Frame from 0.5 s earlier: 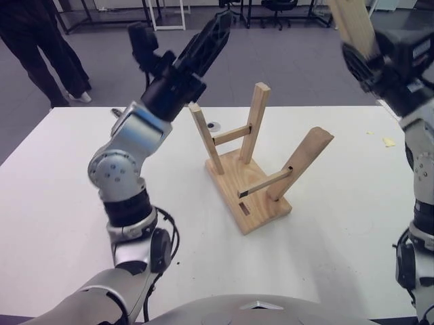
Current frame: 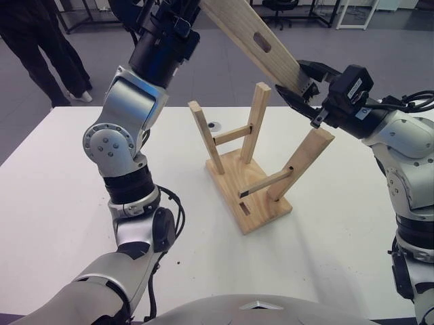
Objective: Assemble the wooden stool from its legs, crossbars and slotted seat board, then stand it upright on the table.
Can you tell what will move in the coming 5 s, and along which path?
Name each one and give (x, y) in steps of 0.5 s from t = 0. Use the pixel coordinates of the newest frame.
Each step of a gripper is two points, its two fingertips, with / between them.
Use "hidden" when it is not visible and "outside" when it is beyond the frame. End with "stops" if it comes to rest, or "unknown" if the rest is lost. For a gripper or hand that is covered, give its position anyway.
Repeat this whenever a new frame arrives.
wooden stool assembly: (254, 169) (254, 169) (254, 169) (227, 173) (229, 175) (226, 175) (225, 173) (229, 170) (229, 169) (229, 169) (232, 163)
slotted wooden stool leg: (248, 31) (226, 92) (203, 153) (161, 165) (175, 181) (173, 180) (182, 178) (190, 173) (189, 172) (188, 172) (194, 166)
left gripper: (183, 0)/(200, 0) (186, 59)/(202, 59) (190, 118)/(205, 118) (134, 133)/(147, 131) (142, 150)/(155, 148) (144, 149)/(159, 146) (160, 149)/(176, 145) (167, 156)/(196, 152) (110, 60)/(165, 64) (174, 62)/(205, 78) (161, 26)/(201, 45)
right gripper: (275, 85)/(297, 61) (279, 140)/(295, 119) (283, 196)/(294, 177) (249, 215)/(259, 195) (264, 213)/(276, 195) (260, 209)/(274, 191) (277, 161)/(294, 143) (256, 91)/(283, 68) (227, 97)/(254, 65) (256, 90)/(275, 74) (285, 64)/(304, 58)

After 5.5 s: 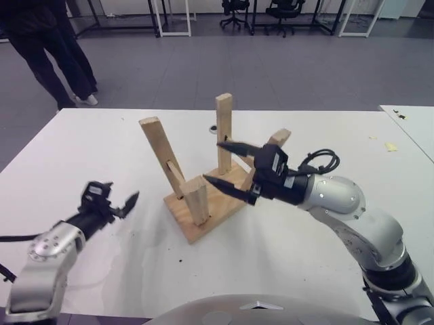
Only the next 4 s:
wooden stool assembly: (210, 177) (228, 172) (237, 171) (237, 167) (236, 166) (235, 165) (234, 164) (232, 175) (231, 181)
slotted wooden stool leg: (163, 158) (182, 141) (201, 136) (205, 137) (202, 139) (198, 141) (195, 142) (188, 191) (183, 220)
left gripper: (109, 183)/(139, 192) (156, 187)/(180, 195) (157, 196)/(182, 202) (156, 191)/(184, 200) (162, 183)/(184, 195) (168, 175)/(185, 190) (174, 167)/(185, 186) (171, 159)/(179, 159) (170, 154)/(176, 143)
right gripper: (202, 175)/(217, 144) (286, 165)/(300, 150) (280, 198)/(294, 184) (290, 200)/(302, 183) (287, 200)/(300, 184) (284, 200)/(297, 184) (281, 200)/(295, 185) (291, 175)/(300, 176) (297, 160)/(303, 171)

